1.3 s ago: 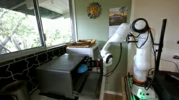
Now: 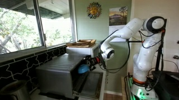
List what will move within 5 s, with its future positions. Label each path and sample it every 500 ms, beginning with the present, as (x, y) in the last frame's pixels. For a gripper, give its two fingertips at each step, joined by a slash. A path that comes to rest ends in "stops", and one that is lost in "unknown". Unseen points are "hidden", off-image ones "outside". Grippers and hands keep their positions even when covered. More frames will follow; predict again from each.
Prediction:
blue bowl: (83, 69) (83, 69) (83, 68) (83, 68) (83, 68) (81, 69) (81, 69) (80, 69) stops
gripper: (85, 70)/(82, 61) (87, 70)/(83, 61) (86, 68)/(83, 61) (86, 68)/(83, 62) (84, 67)/(82, 62) (84, 68)/(81, 65) (84, 70)/(81, 67) (82, 68)/(80, 66) (83, 67)/(81, 67) (83, 67)/(81, 68) (85, 65)/(82, 65)

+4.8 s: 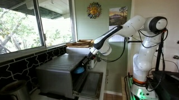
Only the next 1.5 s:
gripper: (84, 66)/(81, 67) (88, 61)/(85, 60) (94, 54)/(92, 51) (100, 45)/(99, 43)

